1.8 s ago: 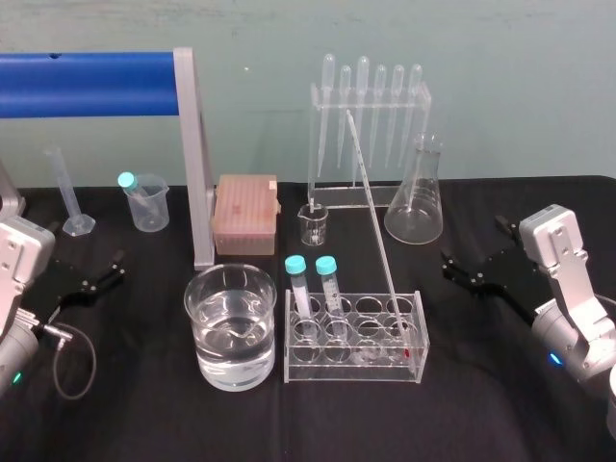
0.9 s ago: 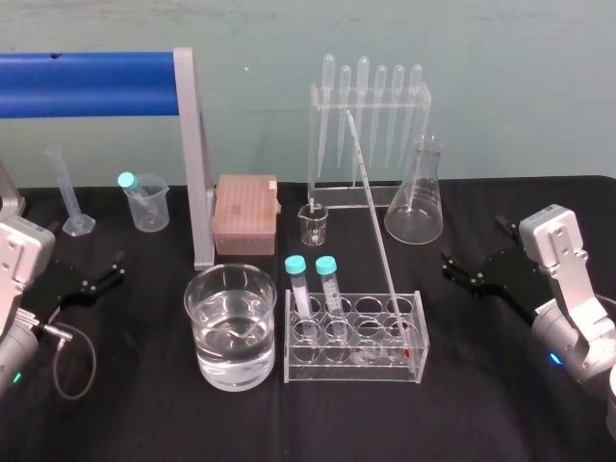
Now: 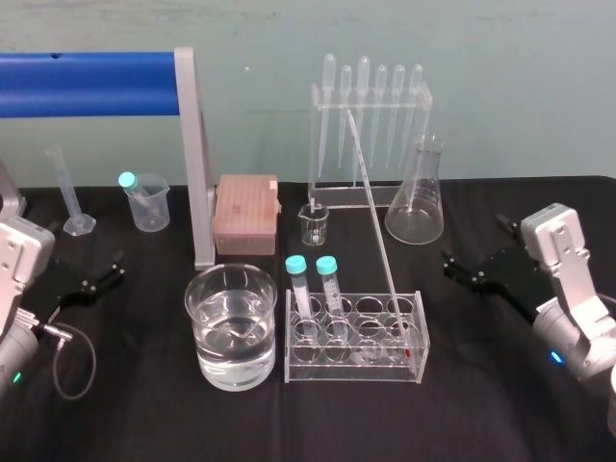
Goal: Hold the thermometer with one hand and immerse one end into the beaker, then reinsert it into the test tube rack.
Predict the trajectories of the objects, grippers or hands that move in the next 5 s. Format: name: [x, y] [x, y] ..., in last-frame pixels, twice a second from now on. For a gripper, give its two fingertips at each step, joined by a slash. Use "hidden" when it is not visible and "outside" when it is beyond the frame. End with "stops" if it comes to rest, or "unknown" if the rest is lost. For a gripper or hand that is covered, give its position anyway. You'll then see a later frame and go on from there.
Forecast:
robot's right gripper: [443, 246]/[494, 219] [476, 151]/[535, 138] [399, 88]/[456, 75] [351, 120]/[402, 106] [335, 145]/[383, 132] [327, 163]/[374, 151] [329, 169]/[376, 157] [329, 168]/[376, 156] [337, 165]/[368, 157] [351, 163]/[359, 161] [354, 163]/[358, 162]

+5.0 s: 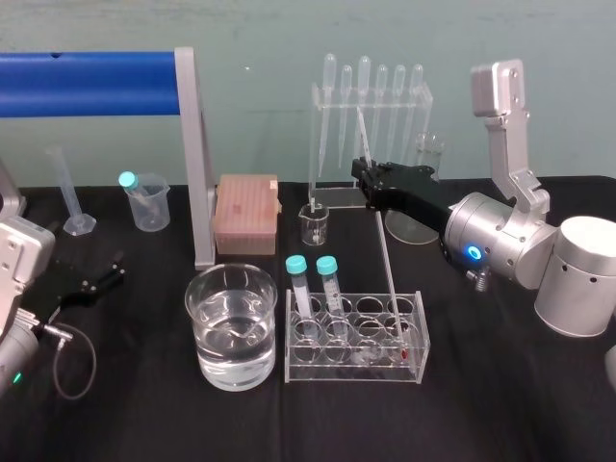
glass thermometer with red tip: [381, 233] [386, 186] [368, 89] [320, 119] [273, 150] [233, 179] [225, 204] [225, 215] stops
robot's right gripper: [354, 163]/[358, 162] [366, 114]/[370, 114] [363, 1]/outside outside [231, 48]/[233, 46] [206, 118]/[208, 115] [192, 152]/[195, 149] [197, 158]/[199, 155] stops

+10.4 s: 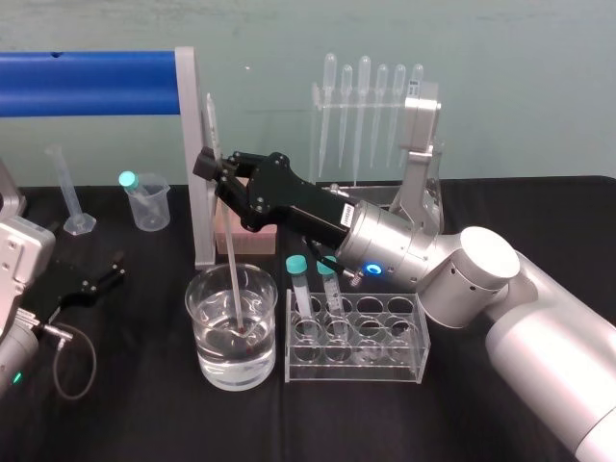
glass thermometer with red tip: [225, 215] [223, 209] [249, 131] [334, 147] [418, 163] [423, 185] [409, 213] [402, 225] [402, 225] [395, 231] [379, 233]
robot's right gripper: [196, 157]/[199, 154] [194, 152]/[196, 149] [224, 70]/[227, 66] [349, 23]/[352, 20] [409, 97]/[412, 95] [413, 119]/[416, 116] [394, 151]/[397, 149] [388, 161]/[391, 159] [388, 161]/[391, 159] [382, 161]/[392, 154] [372, 166]/[398, 147]

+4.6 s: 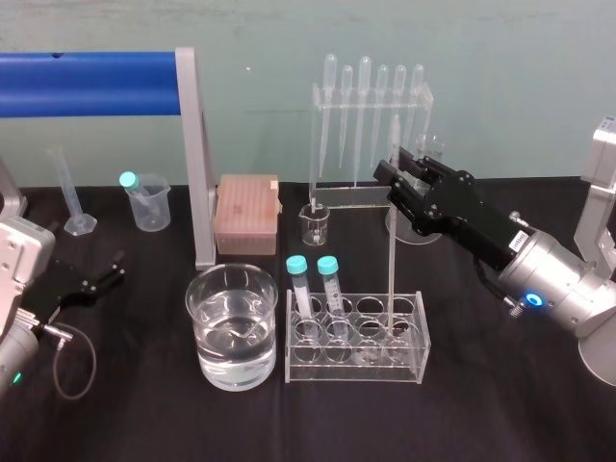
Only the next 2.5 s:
glass thermometer with red tip: [393, 232] [375, 234] stops
robot's right gripper: [380, 162]/[393, 153] [370, 168]/[399, 146] [375, 166]/[413, 141] [468, 206]/[525, 194] [466, 240]/[521, 230] [466, 237]/[522, 227]

